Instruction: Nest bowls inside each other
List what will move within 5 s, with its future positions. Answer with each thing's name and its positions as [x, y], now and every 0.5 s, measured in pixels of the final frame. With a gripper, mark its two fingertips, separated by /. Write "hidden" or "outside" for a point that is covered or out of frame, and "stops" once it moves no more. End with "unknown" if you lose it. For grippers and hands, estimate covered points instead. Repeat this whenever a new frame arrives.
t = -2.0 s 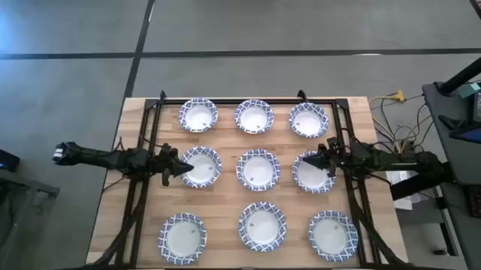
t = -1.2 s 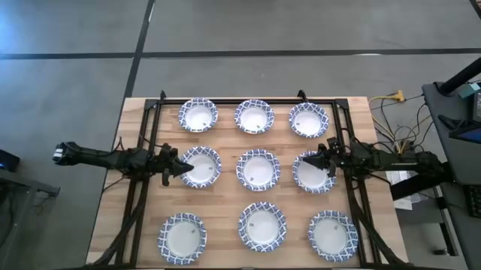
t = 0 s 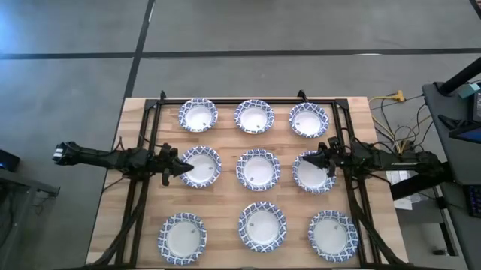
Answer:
robot's left gripper: [194, 169]/[194, 169] [194, 169]/[194, 169] [194, 169]/[194, 169] [194, 169]/[194, 169] [194, 169]/[194, 169] [194, 169]/[194, 169] [171, 123]/[171, 123] [168, 107]/[168, 107] [222, 108]/[222, 108] [240, 142]/[240, 142] [220, 149]/[220, 149]
robot's right gripper: [303, 156]/[303, 156] [304, 144]/[304, 144] [297, 145]/[297, 145] [289, 131]/[289, 131] [261, 117]/[261, 117] [234, 153]/[234, 153] [298, 152]/[298, 152] [302, 165]/[302, 165] [306, 142]/[306, 142] [299, 159]/[299, 159] [314, 153]/[316, 151]

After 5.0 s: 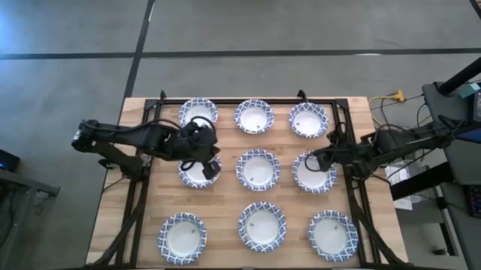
blue patterned paper bowl: [314, 172] [314, 172] [314, 172] [314, 172] [314, 172] [315, 173] [306, 170] [283, 157] [264, 152] [252, 157] [255, 167]
robot's left gripper: [220, 149]/[220, 149] [222, 142]/[222, 142] [218, 143]/[218, 143] [216, 145]/[216, 145] [216, 147]/[216, 147] [216, 147]/[216, 147] [216, 147]/[216, 147] [216, 147]/[216, 147] [209, 146]/[209, 146] [201, 143]/[201, 143] [201, 147]/[201, 147]
robot's right gripper: [314, 153]/[316, 151] [307, 155]/[309, 150] [309, 156]/[307, 151] [309, 159]/[307, 155] [307, 156]/[305, 152] [307, 159]/[305, 156] [311, 157]/[311, 156] [300, 148]/[300, 147] [270, 135]/[271, 134] [266, 148]/[267, 148] [268, 156]/[269, 155]

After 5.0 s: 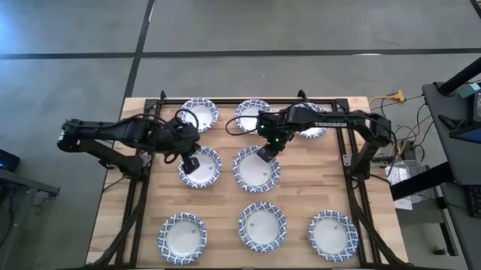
robot's left gripper: [201, 147]/[201, 147] [202, 149]/[202, 149] [204, 149]/[204, 149] [205, 149]/[205, 149] [206, 153]/[206, 153] [210, 153]/[210, 153] stops
robot's right gripper: [268, 156]/[269, 155] [270, 158]/[271, 157] [269, 158]/[270, 156] [268, 158]/[272, 153] [296, 149]/[299, 147] [306, 144]/[306, 146] [310, 138]/[310, 141] [312, 137]/[312, 140] [314, 138]/[314, 141] [315, 134]/[316, 137] [318, 132]/[318, 135]

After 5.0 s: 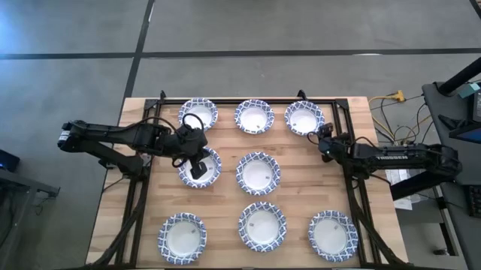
robot's right gripper: [318, 132]/[318, 135] [316, 130]/[316, 133] [315, 130]/[316, 137] [312, 129]/[313, 133] [310, 127]/[310, 128] [308, 114]/[309, 116] [305, 124]/[306, 126] [307, 137]/[309, 142] [315, 134]/[317, 139] [315, 130]/[317, 135] [308, 131]/[308, 133]

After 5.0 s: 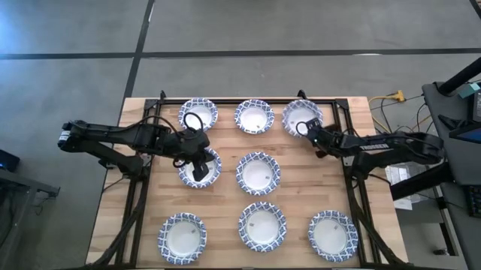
blue patterned paper bowl: [302, 118] [298, 110] [279, 119] [259, 161] [257, 171] stops
robot's left gripper: [215, 157]/[215, 157] [215, 157]/[215, 157] [215, 157]/[215, 157] [217, 156]/[217, 156] [217, 158]/[217, 158] [217, 158]/[217, 158] [217, 158]/[217, 158] [210, 160]/[210, 160] [181, 171]/[181, 171] [178, 178]/[178, 178] [177, 183]/[184, 181]
robot's right gripper: [308, 131]/[308, 133] [305, 123]/[305, 123] [292, 127]/[292, 127] [273, 157]/[273, 157] [269, 163]/[269, 163] [270, 161]/[271, 160] [267, 152]/[271, 148] [273, 157]/[274, 155] [279, 146]/[281, 145] [293, 144]/[294, 142] [293, 143]/[294, 142]

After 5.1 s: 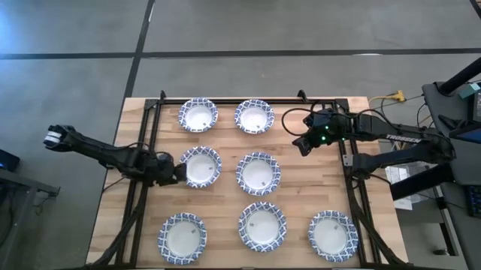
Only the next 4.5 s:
blue patterned paper bowl: [200, 167] [203, 166] [207, 164] [223, 164] [239, 165] [259, 171] [263, 174] [258, 174] stops
robot's left gripper: [179, 182]/[188, 180] [189, 177]/[197, 173] [193, 174]/[196, 172] [197, 171]/[197, 171] [208, 165]/[208, 165] [240, 177]/[240, 177] [245, 176]/[245, 176] [241, 173]/[241, 173] [239, 171]/[244, 170] [234, 164]/[241, 164]
robot's right gripper: [293, 143]/[294, 142] [293, 146]/[294, 144] [293, 146]/[294, 145] [293, 146]/[294, 145] [294, 146]/[295, 145] [307, 146]/[308, 145] [315, 144]/[316, 142] stops

